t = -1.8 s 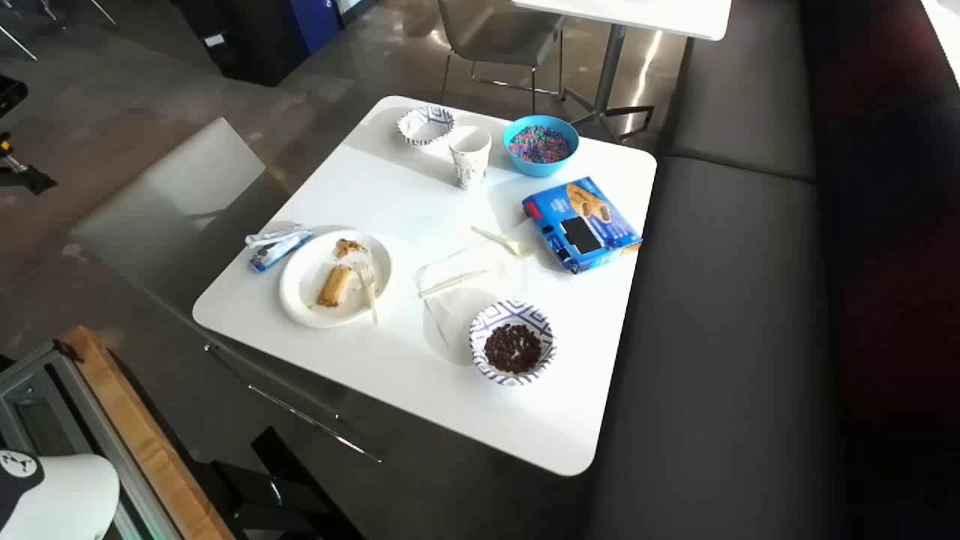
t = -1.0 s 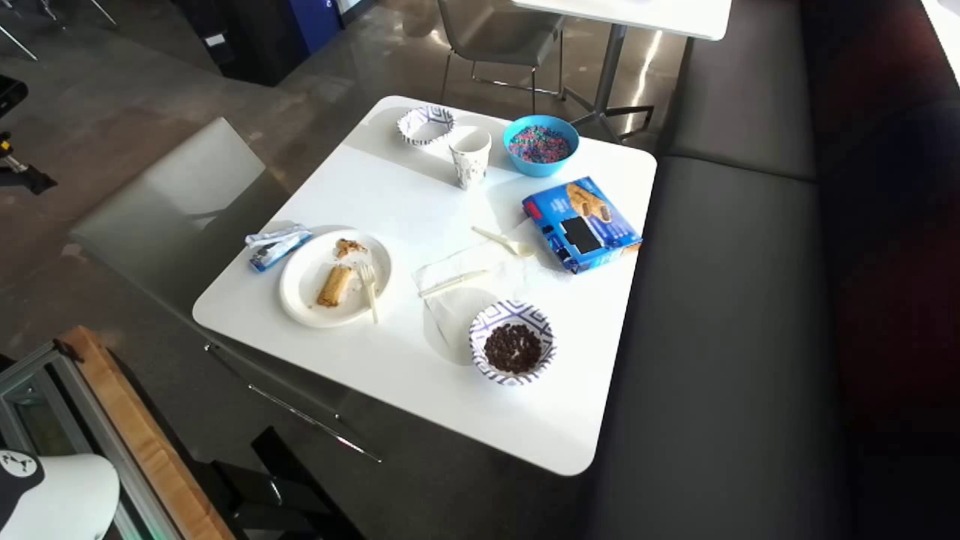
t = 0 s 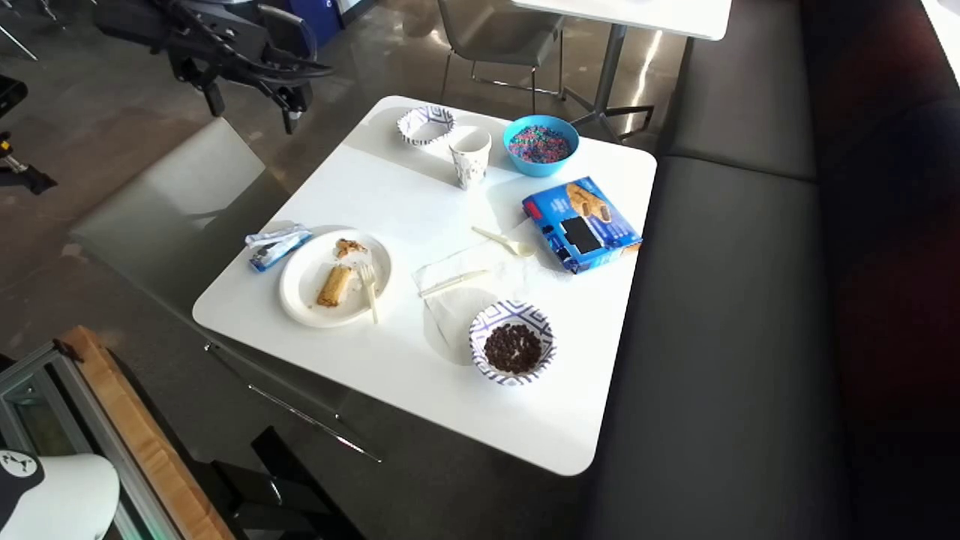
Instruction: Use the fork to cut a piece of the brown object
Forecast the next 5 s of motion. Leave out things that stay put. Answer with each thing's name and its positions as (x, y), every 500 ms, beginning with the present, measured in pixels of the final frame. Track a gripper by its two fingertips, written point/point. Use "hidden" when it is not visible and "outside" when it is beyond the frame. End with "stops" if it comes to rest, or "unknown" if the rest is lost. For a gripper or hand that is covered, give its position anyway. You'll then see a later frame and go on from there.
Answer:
gripper: (291, 130)/(224, 114) (330, 167)/(264, 166) (354, 175)/(294, 178) (347, 173)/(287, 176) (330, 205)/(276, 201) (337, 239)/(296, 230) (357, 256)/(316, 239) (363, 266)/(320, 248) (368, 268)/(326, 252) (376, 279)/(335, 266) (369, 289)/(324, 277)

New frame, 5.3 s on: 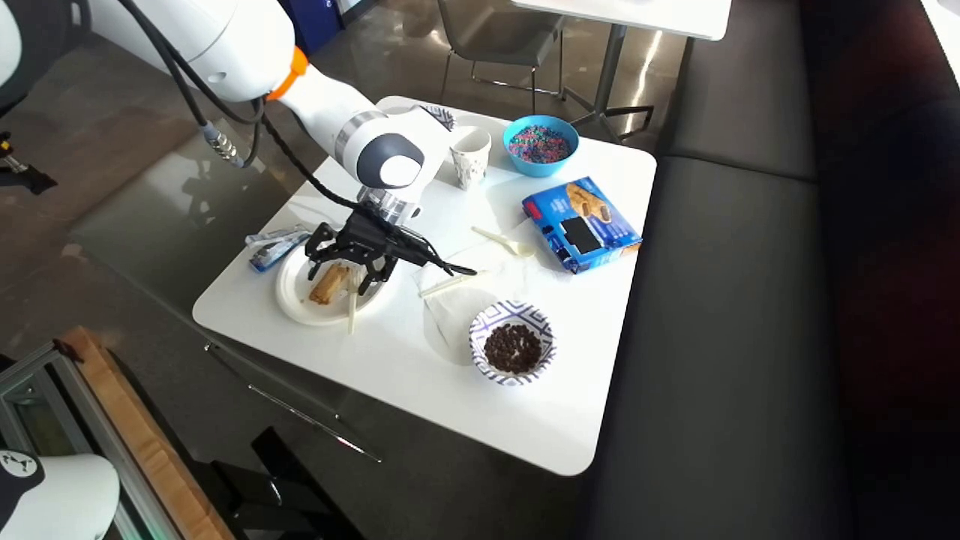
cream plastic fork: (353, 300) (347, 304) (346, 305) (345, 305) (343, 306) (343, 307) (341, 309) (338, 310) (334, 312) stops
gripper: (360, 294)/(314, 280) (350, 299)/(303, 282) (356, 300)/(308, 284) (350, 304)/(303, 288) (348, 307)/(301, 290) (348, 310)/(302, 293) (345, 311)/(305, 297) (343, 312)/(308, 301) (342, 313)/(311, 303) stops

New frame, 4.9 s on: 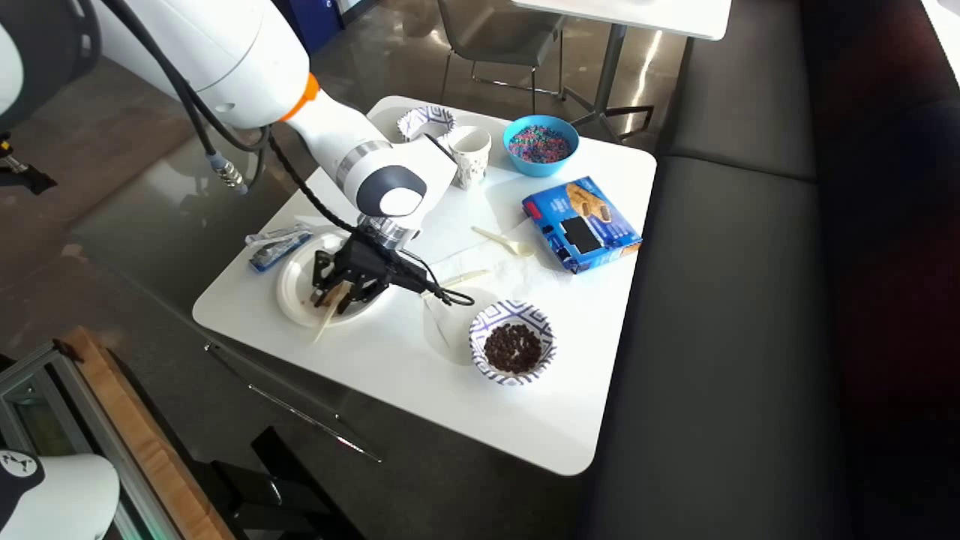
cream plastic fork: (329, 312) (327, 308) (328, 306) (329, 304) (330, 302) (335, 295) (336, 287) (337, 286) (356, 276) (375, 267) (383, 257)
gripper: (340, 312)/(318, 306) (337, 309)/(321, 305) (336, 308)/(325, 305) (331, 305)/(326, 304) (331, 304)/(328, 304) (337, 299)/(334, 298) (341, 293)/(338, 293) (338, 295)/(335, 296) (354, 294)/(351, 294) (389, 277)/(386, 279) (394, 257)/(392, 259)

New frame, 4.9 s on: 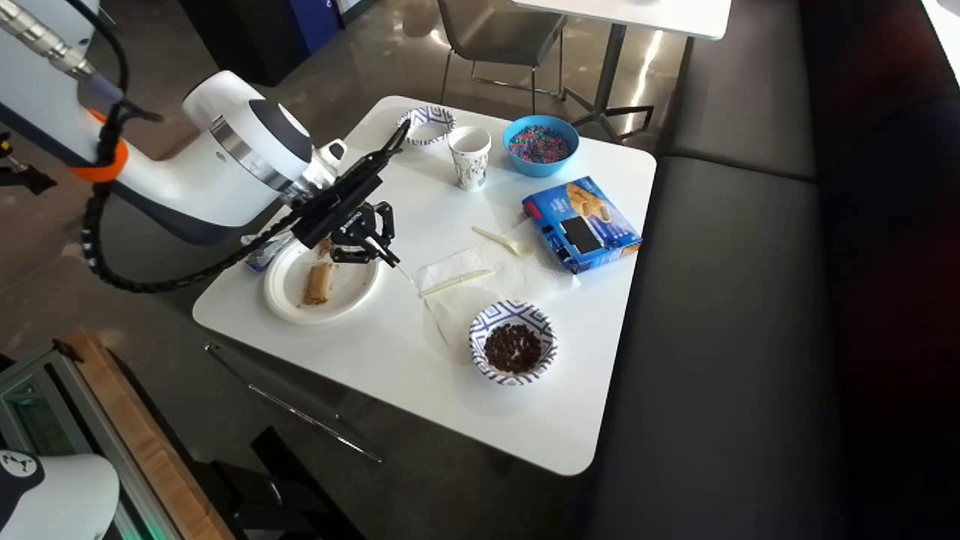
cream plastic fork: (389, 260) (369, 248) (352, 257) (348, 262) (343, 272) (338, 283) stops
gripper: (397, 260)/(394, 262) (376, 248)/(375, 251) (355, 257)/(354, 259) (350, 262)/(349, 264) (342, 259)/(341, 262) (334, 284)/(333, 287) (329, 290)/(329, 293) (335, 296)/(334, 299) (342, 291)/(341, 293) stops

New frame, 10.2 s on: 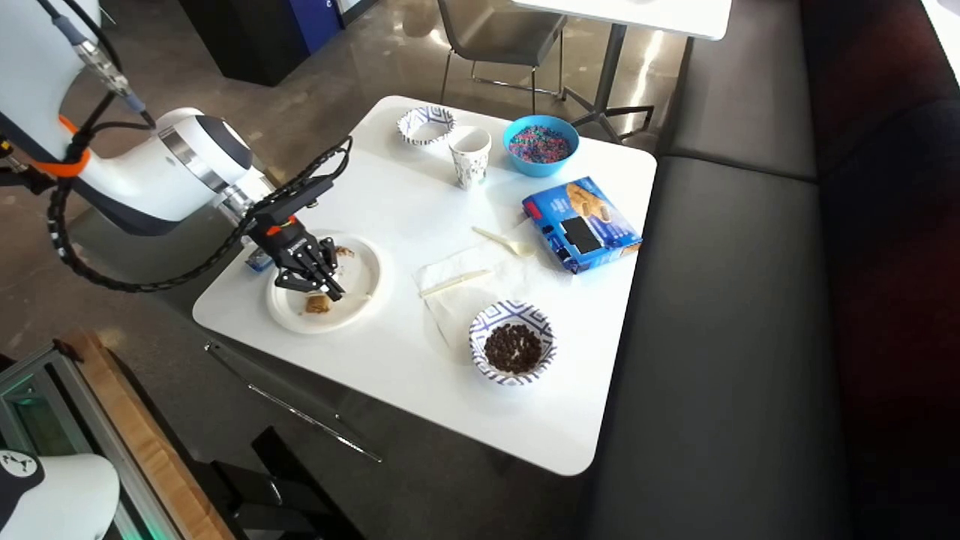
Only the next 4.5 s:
gripper: (342, 294)/(340, 296) (348, 295)/(346, 297) (353, 296)/(351, 298) (353, 294)/(351, 296) (354, 293)/(352, 295) (354, 286)/(352, 287) (354, 283)/(352, 284) stops

